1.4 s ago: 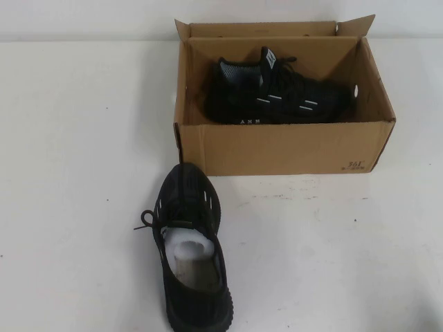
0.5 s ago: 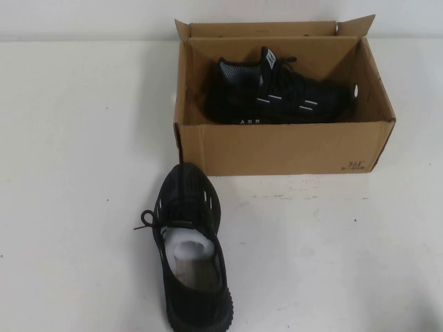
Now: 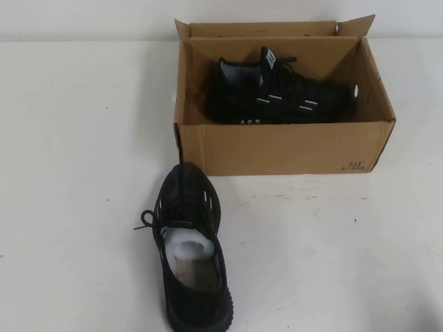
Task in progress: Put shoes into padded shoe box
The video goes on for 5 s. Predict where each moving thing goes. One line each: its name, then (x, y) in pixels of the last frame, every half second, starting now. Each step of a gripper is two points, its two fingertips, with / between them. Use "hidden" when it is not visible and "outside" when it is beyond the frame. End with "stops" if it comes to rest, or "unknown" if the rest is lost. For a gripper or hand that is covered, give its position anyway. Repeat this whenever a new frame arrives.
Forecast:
robot's left gripper: outside outside (49, 231)/(49, 231) (148, 222)/(148, 223) (179, 208)/(189, 233) (184, 215)/(189, 234) (182, 209)/(186, 226) (193, 224)/(195, 242) (183, 221)/(185, 235) (185, 223)/(187, 235) (195, 218)/(198, 235)

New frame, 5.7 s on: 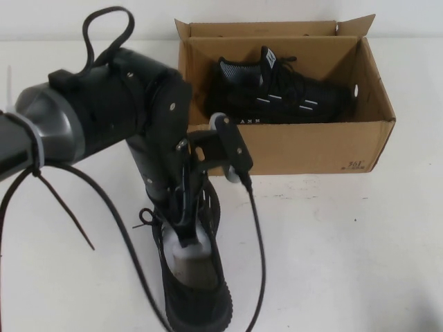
black sneaker with white stuffing: (191, 248) (271, 173) (280, 84) (282, 85) (284, 86) (285, 88) (280, 95) (289, 99) (288, 103) (287, 108) (286, 112)
robot's left gripper: (191, 220)/(192, 221) (241, 121)/(242, 121) (269, 40)/(269, 40) (298, 38)/(298, 38) (297, 51)/(298, 51) (289, 50)/(289, 50) (295, 64)/(295, 64) (307, 66)/(307, 66) (307, 75)/(308, 75) (305, 92)/(305, 91) (294, 92)/(295, 93)

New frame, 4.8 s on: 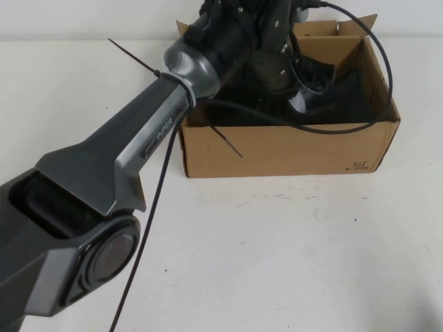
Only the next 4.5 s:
black sneaker with white stuffing: (286, 111) (285, 115) (285, 119) stops
robot's left gripper: (299, 93)/(299, 93) (294, 94)/(294, 94) (295, 103)/(295, 103) (296, 99)/(322, 103) (284, 54)/(292, 55) (211, 35)/(212, 35) (123, 90)/(123, 90) (92, 143)/(93, 143) (83, 103)/(83, 103) outside

